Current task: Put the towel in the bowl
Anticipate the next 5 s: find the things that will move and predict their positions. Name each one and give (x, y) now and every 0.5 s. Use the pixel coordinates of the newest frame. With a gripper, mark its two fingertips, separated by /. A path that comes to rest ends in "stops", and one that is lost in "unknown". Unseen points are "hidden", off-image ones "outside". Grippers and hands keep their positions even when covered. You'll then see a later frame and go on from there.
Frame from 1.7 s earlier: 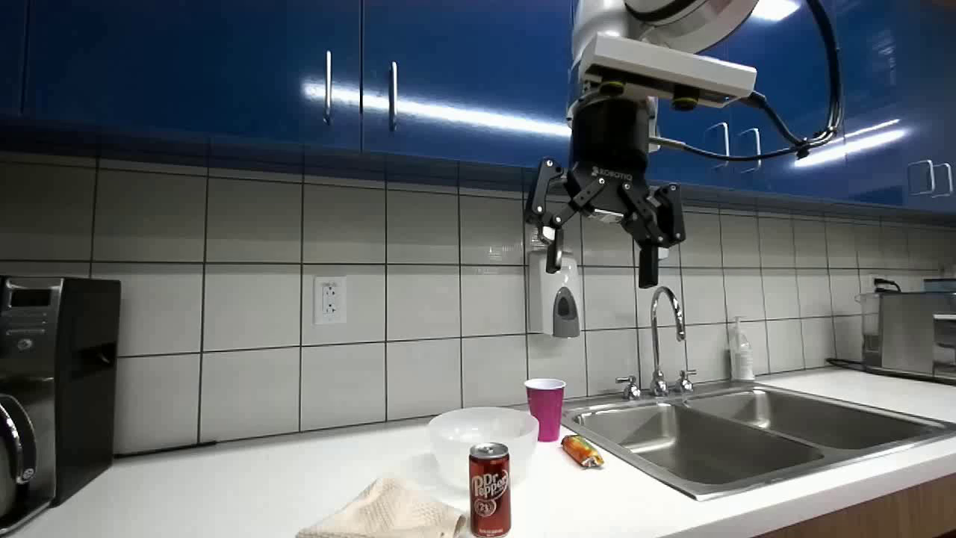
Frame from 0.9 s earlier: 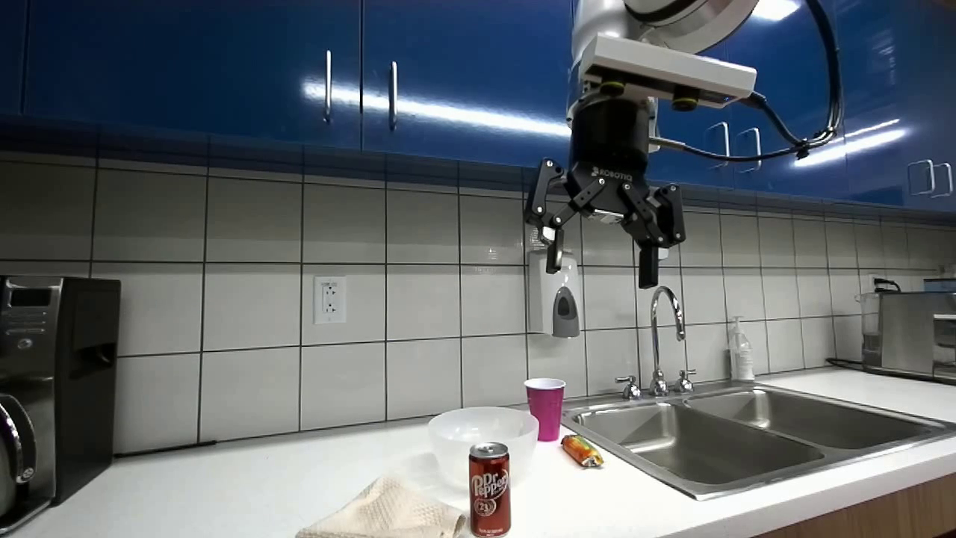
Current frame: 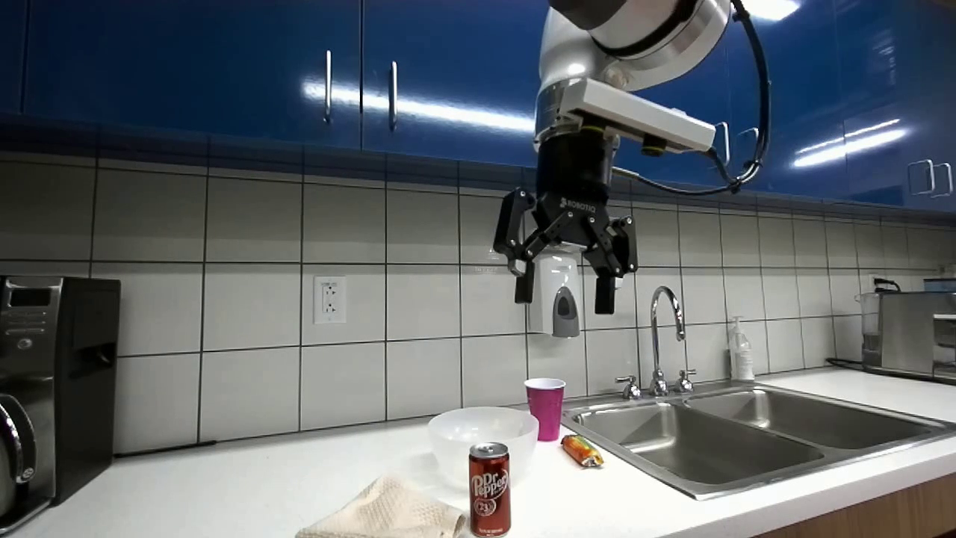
gripper: (599, 313)/(528, 304) (558, 323)/(495, 321) (517, 345)/(458, 348) (480, 370)/(423, 377) (451, 396)/(395, 406) (443, 429)/(386, 443) (437, 456)/(382, 476) (428, 474)/(376, 498) (426, 487)/(377, 514) (424, 499)/(374, 528) (424, 505)/(374, 534)

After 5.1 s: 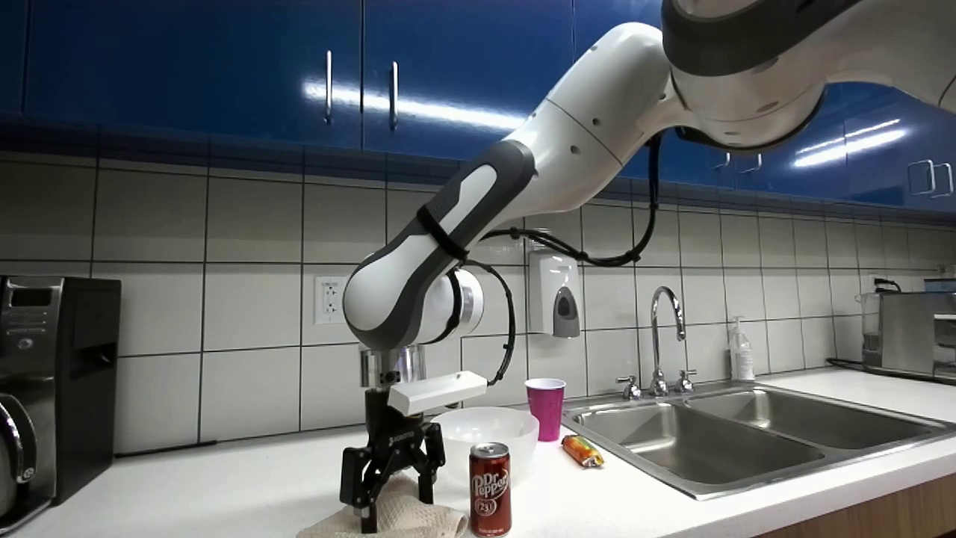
beige towel: (387, 519) (387, 520) (384, 523) (379, 515) (375, 507) (369, 490) (360, 454) (362, 417) (382, 385) (409, 379) (437, 376)
gripper: (424, 505)/(374, 534) (415, 519)/(386, 537) (402, 528)/(400, 529) (400, 525)/(398, 526) (391, 497)/(389, 498) (382, 462)/(380, 463) (371, 420)/(369, 420) (370, 386)/(368, 386) (393, 357)/(391, 358) (419, 350)/(417, 350) (449, 351)/(447, 351)

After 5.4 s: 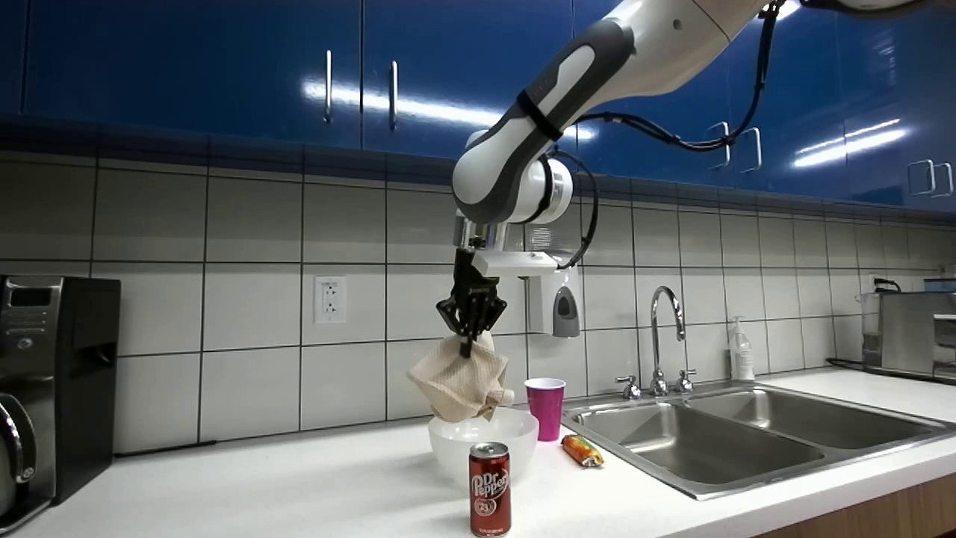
beige towel: (460, 380) (473, 396) (480, 405) (482, 420) (481, 433) stops
gripper: (469, 356)/(467, 356) (479, 371)/(478, 371) (487, 378)/(485, 378) (487, 395)/(485, 396) (495, 400)/(477, 404) (507, 391)/(464, 400) (501, 380)/(457, 387) (515, 365)/(468, 370) (543, 352)/(493, 356) (573, 344)/(519, 346) (595, 332)/(537, 333)

